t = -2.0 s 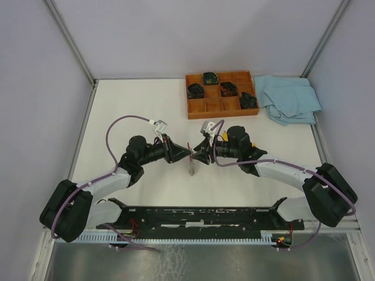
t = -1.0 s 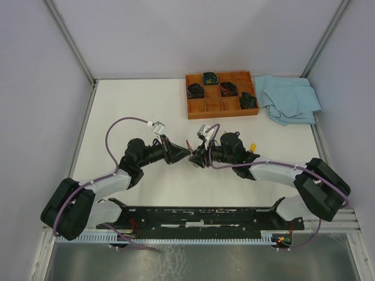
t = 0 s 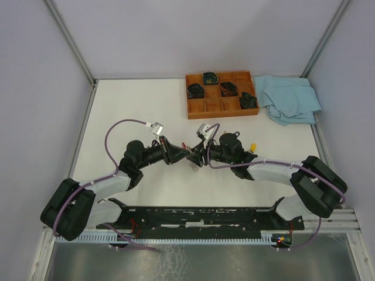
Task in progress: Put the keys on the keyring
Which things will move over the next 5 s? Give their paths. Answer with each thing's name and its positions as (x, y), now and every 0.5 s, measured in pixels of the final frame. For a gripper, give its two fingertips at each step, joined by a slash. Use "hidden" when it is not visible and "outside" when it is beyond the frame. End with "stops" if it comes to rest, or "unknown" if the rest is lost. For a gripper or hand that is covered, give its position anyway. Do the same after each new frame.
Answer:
red-handled metal keyring: (190, 156) (189, 152) (195, 155) (198, 153) (198, 153) (198, 153) (198, 151) (195, 147) (193, 155) (196, 163) (196, 165)
robot's left gripper: (189, 151)/(190, 152) (189, 151)/(189, 151) (182, 150)/(183, 150) (191, 147)/(192, 148) (192, 151)/(193, 152) (192, 154)/(194, 154) (190, 151)/(192, 151) (184, 135)/(186, 137) (182, 138)/(185, 140) (188, 149)/(190, 152) (192, 154)/(192, 157)
robot's right gripper: (187, 157)/(191, 150) (189, 155)/(190, 153) (196, 150)/(201, 146) (208, 138)/(214, 137) (206, 136)/(210, 136) (207, 139)/(208, 139) (207, 135)/(207, 135) (200, 129)/(200, 129) (195, 142)/(195, 142) (193, 148)/(193, 148) (194, 152)/(194, 152)

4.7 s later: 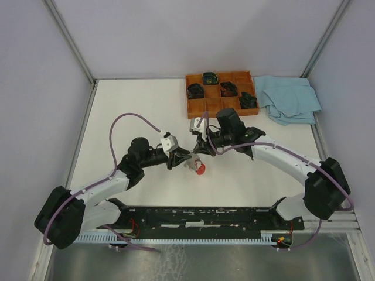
robot's right gripper: (193, 151)/(193, 151) (194, 153)/(194, 153) (194, 155)/(194, 155) (194, 155)/(194, 155) (194, 156)/(194, 152) (199, 155)/(199, 150) (195, 155)/(195, 151) (194, 155)/(194, 155) (197, 155)/(197, 155) (201, 157)/(201, 157) (199, 158)/(199, 158)

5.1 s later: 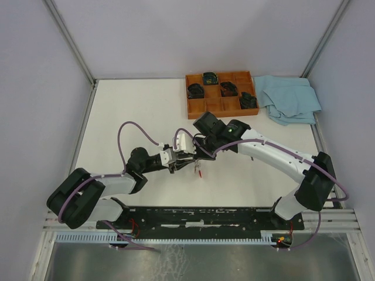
robot's right gripper: (199, 158)/(199, 158) (198, 158)/(198, 158) (197, 158)/(197, 158) (197, 159)/(197, 159) (197, 158)/(197, 158) (197, 159)/(197, 158) (202, 156)/(202, 151) (196, 157)/(195, 152) (195, 160)/(195, 158) stops

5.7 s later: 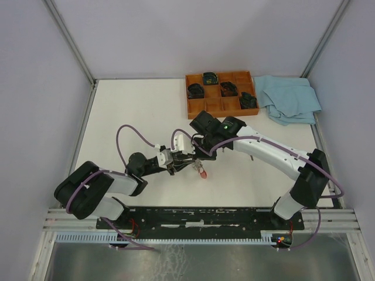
robot's right gripper: (201, 159)/(201, 159) (200, 159)/(200, 159) (200, 159)/(200, 159) (199, 163)/(198, 157) (202, 158)/(203, 152) (199, 159)/(199, 154) (199, 161)/(199, 156) (198, 160)/(198, 160) stops

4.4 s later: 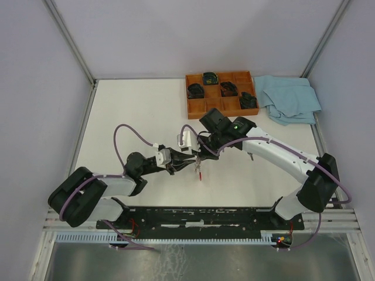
red-handled metal keyring: (199, 170) (198, 172) (197, 172) (196, 171) (195, 168) (192, 165) (191, 162) stops
yellow-tagged key: (224, 141) (224, 141) (224, 141) hidden hidden (224, 141) (224, 141) (224, 141) (224, 141) (218, 140) (214, 153)
robot's left gripper: (195, 156)/(196, 159) (195, 158)/(196, 161) (196, 158)/(196, 160) (196, 160)/(196, 160) (195, 157)/(195, 157) (192, 154)/(192, 154) (190, 152)/(190, 152) stops
robot's right gripper: (201, 159)/(201, 159) (200, 161)/(200, 161) (198, 161)/(198, 161) (199, 161)/(198, 158) (206, 157)/(207, 142) (216, 142)/(231, 128) (220, 140)/(236, 135) (221, 143)/(231, 141) (219, 141)/(226, 140) (220, 144)/(220, 144) (216, 152)/(216, 152)

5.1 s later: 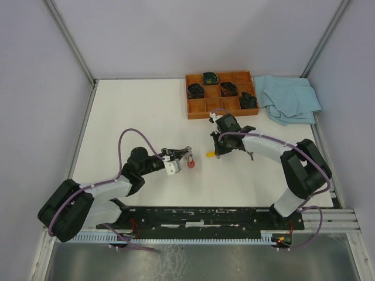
yellow-tagged key: (213, 155) (216, 155) (219, 156) (219, 156) (219, 156) (217, 156) (217, 156) (217, 156) (218, 154) (218, 147) (216, 142)
robot's right gripper: (216, 152)/(216, 152) (220, 156)/(220, 156) (224, 156)/(225, 155) (222, 156)/(227, 154) (220, 155)/(225, 154) (222, 157)/(222, 156) (220, 156)/(221, 156) (220, 157)/(221, 157) (221, 157)/(221, 157) (217, 143)/(217, 143) (215, 140)/(215, 140)

